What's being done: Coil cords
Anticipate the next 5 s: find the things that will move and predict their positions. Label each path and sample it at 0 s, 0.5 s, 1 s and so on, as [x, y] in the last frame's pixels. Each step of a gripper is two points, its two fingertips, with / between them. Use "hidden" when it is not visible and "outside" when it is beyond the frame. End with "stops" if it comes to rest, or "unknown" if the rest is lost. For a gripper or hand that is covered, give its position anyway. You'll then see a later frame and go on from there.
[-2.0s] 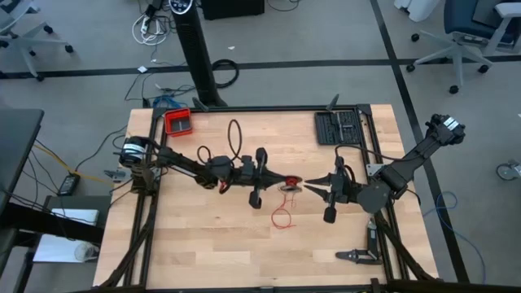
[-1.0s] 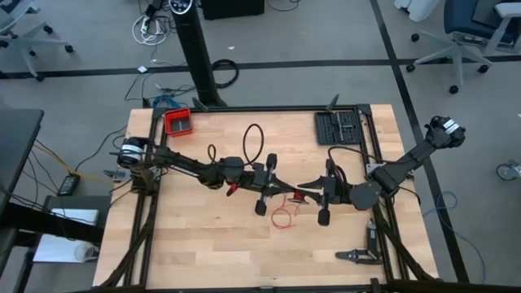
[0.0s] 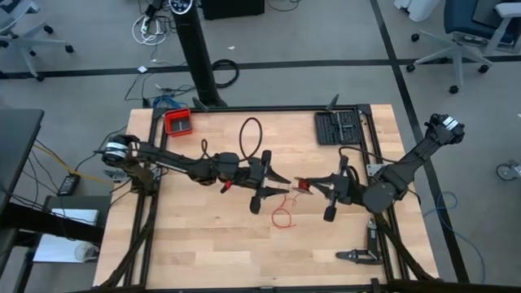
red wire spool: [303, 186] [303, 175] [295, 175] [296, 177] [297, 177] [301, 179] [297, 179] [288, 172] [280, 166] stops
thin red wire: [283, 213] [284, 210] [282, 211] [282, 211] [282, 210] [282, 206] stops
robot's left gripper: [290, 183]/[289, 191] [291, 182]/[291, 189] [292, 185]/[292, 192] [291, 185]/[291, 192] [290, 190]/[290, 190] [282, 181]/[282, 181] [279, 178]/[279, 178] [282, 180]/[282, 180] [287, 178]/[287, 178] stops
robot's right gripper: [306, 180]/[306, 180] [307, 170]/[307, 170] [299, 170]/[299, 170] [300, 172]/[300, 172] [300, 171]/[300, 171] [308, 174]/[308, 174] [302, 175]/[302, 175] [294, 166]/[294, 166] [283, 161]/[283, 161] stops

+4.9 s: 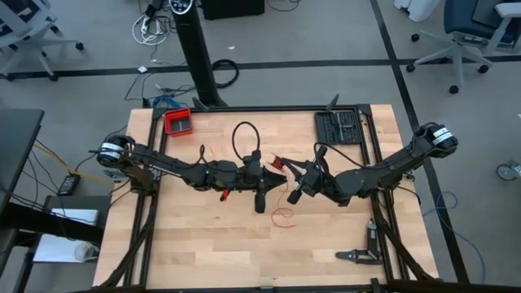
red wire spool: [278, 163] [278, 163] [281, 167] [288, 177] [289, 182] [290, 185] [290, 188] [290, 188] [295, 186] [295, 170] [293, 160]
thin red wire: [282, 204] [282, 205] [282, 206] [283, 202] [283, 197] [283, 192] [282, 188] [278, 190] [272, 157] [274, 170] [279, 187]
robot's left gripper: [286, 178]/[287, 181] [287, 180]/[287, 181] [291, 181]/[291, 181] [286, 171]/[286, 173] [282, 165]/[284, 168] [282, 166]/[284, 169] [280, 163]/[281, 167] [276, 164]/[276, 164] [264, 157]/[264, 157] [274, 174]/[274, 174] [280, 180]/[280, 180]
robot's right gripper: [282, 159]/[282, 159] [282, 159]/[283, 159] [283, 162]/[283, 162] [293, 173]/[293, 172] [299, 179]/[299, 179] [296, 182]/[297, 182] [295, 184]/[295, 184] [295, 184]/[295, 184] [299, 183]/[299, 182] [297, 166]/[297, 166] [296, 155]/[296, 155]

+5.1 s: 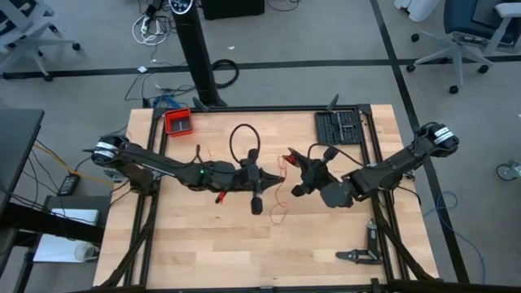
red wire spool: [292, 159] [287, 167] [284, 168] [280, 170] [285, 173] [289, 176] [291, 178] [293, 179] [296, 182] [301, 187] [294, 187]
thin red wire: [280, 190] [280, 191] [284, 199] [287, 206] [286, 204] [285, 203] [285, 206] [284, 209] [284, 212] stops
robot's left gripper: [283, 181]/[283, 181] [288, 181]/[288, 182] [288, 188]/[288, 188] [293, 188]/[293, 189] [294, 185]/[294, 185] [289, 176]/[289, 176] [288, 175]/[288, 175] [287, 177]/[288, 180] [282, 170]/[284, 176] [286, 184]/[286, 191] [282, 174]/[282, 181]
robot's right gripper: [296, 154]/[296, 154] [290, 162]/[290, 162] [289, 163]/[289, 163] [285, 166]/[285, 166] [286, 171]/[286, 171] [297, 173]/[297, 173] [301, 177]/[301, 177] [295, 180]/[295, 180] [306, 178]/[306, 178] [306, 183]/[306, 183] [298, 181]/[298, 181]

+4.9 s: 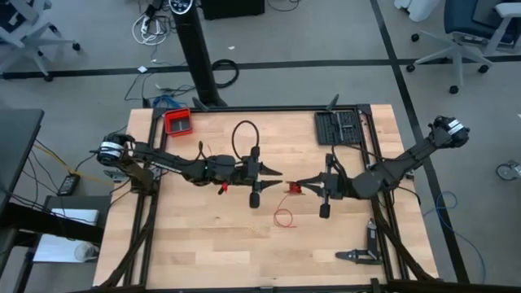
red wire spool: [295, 188] [291, 185] [288, 186] [287, 169] [286, 159] [286, 159] [286, 159] [287, 159] [287, 160] [278, 163] [275, 168]
thin red wire: [283, 216] [282, 215] [282, 215] [282, 207] stops
robot's left gripper: [282, 174]/[282, 180] [282, 175]/[282, 181] [283, 178]/[283, 179] [281, 167]/[281, 167] [279, 159]/[279, 159] [279, 159]/[279, 159] [278, 158]/[278, 158] [279, 158]/[279, 158] [280, 159]/[280, 159] [270, 162]/[270, 162] [273, 169]/[273, 169]
robot's right gripper: [298, 183]/[298, 183] [293, 179]/[293, 179] [290, 181]/[290, 180] [304, 168]/[305, 165] [294, 171]/[295, 169] [287, 176]/[288, 174] [290, 176]/[291, 174] [288, 174]/[289, 171] [286, 171]/[286, 171] [284, 179]/[284, 177] [292, 181]/[292, 178]

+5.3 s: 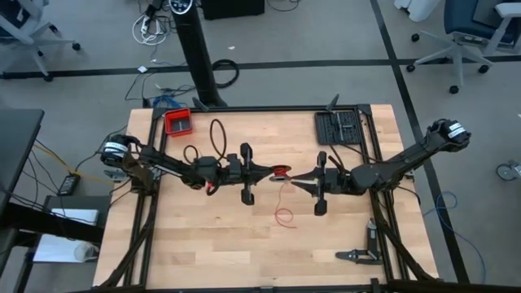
robot's left gripper: [275, 171]/[275, 171] [276, 170]/[276, 170] [278, 170]/[278, 170] [279, 171]/[279, 177] [280, 174]/[280, 181] [285, 179]/[285, 185] [296, 186]/[296, 191] [295, 182]/[296, 186] [295, 196]/[294, 201] [290, 191]/[289, 196] [288, 184]/[288, 188]

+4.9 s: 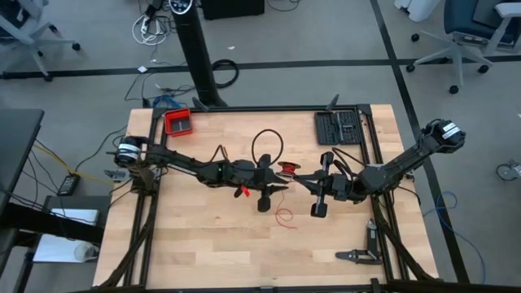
red wire spool: [288, 169] [288, 169] [287, 169] [287, 168] [290, 167] [285, 176] [280, 185] [278, 192] [276, 199] stops
thin red wire: [285, 208] [285, 208] [284, 208] [284, 207] [282, 206] [281, 206] [280, 207] [280, 209] [279, 213] [278, 209] [275, 199]
robot's left gripper: [288, 184]/[288, 188] [288, 183]/[289, 187] [292, 176]/[292, 180] [293, 181]/[293, 181] [279, 173]/[279, 173] [267, 166]/[267, 167] [273, 172]/[273, 172] [281, 176]/[281, 179] stops
robot's right gripper: [294, 177]/[294, 177] [294, 177]/[294, 177] [294, 177]/[294, 177] [293, 177]/[293, 177] [296, 173]/[296, 173] [290, 172]/[290, 172] [287, 183]/[287, 183] [282, 196]/[282, 196] [283, 205]/[283, 205] [285, 205]/[284, 205] [290, 199]/[289, 199]

